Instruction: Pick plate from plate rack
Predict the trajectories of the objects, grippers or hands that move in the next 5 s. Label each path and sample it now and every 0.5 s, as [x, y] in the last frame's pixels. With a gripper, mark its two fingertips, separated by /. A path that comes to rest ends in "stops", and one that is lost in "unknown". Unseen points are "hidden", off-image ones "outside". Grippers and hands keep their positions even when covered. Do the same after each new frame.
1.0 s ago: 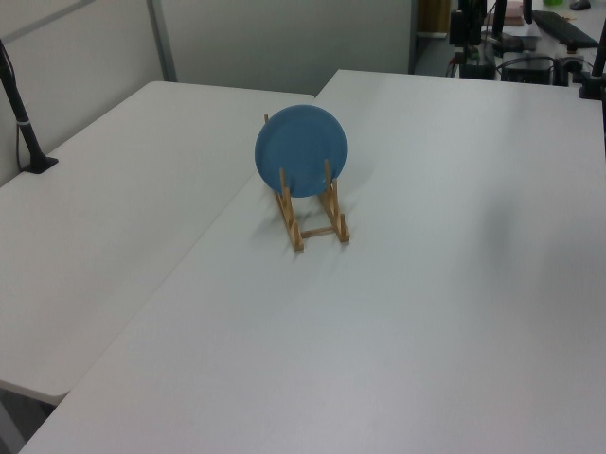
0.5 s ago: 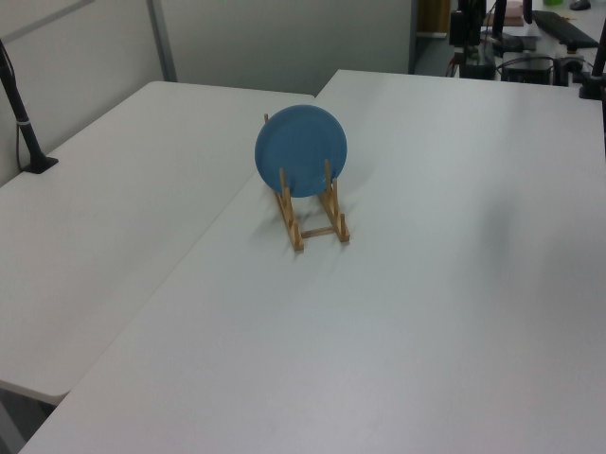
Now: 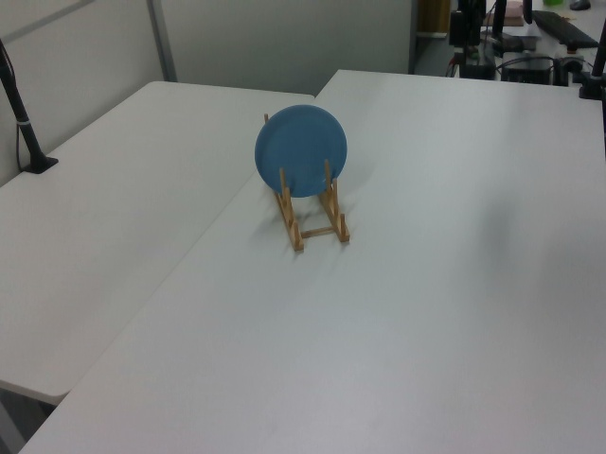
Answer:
blue plate: [301, 151] [301, 151] [301, 151] [301, 151] [302, 151] [301, 148] [301, 134] [305, 110] [318, 110] [363, 147] [436, 189]
gripper: [473, 46]/[459, 64] [427, 69]/[415, 88] [375, 90]/[358, 113] [345, 107]/[330, 124] [339, 114]/[332, 123] [336, 118]/[335, 121] [336, 106]/[335, 107] [338, 74]/[337, 76] [349, 79]/[348, 80] [380, 114]/[379, 115] [429, 155]/[429, 156]

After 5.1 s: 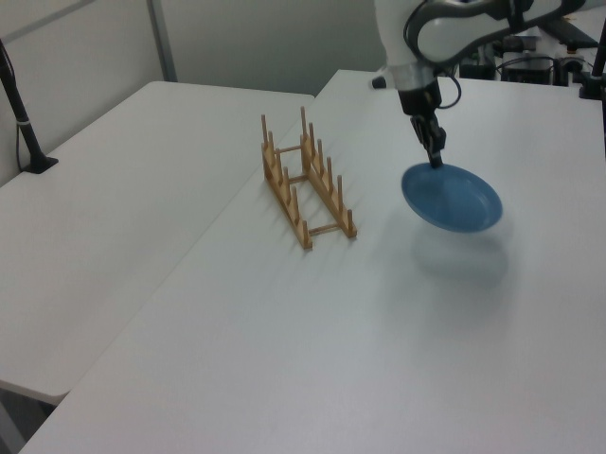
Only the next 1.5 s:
blue plate: [452, 198] [470, 235] [473, 244] [472, 244]
gripper: [436, 165]/[437, 166] [449, 206]/[450, 207] [448, 212]/[454, 217] [430, 170]/[437, 190]

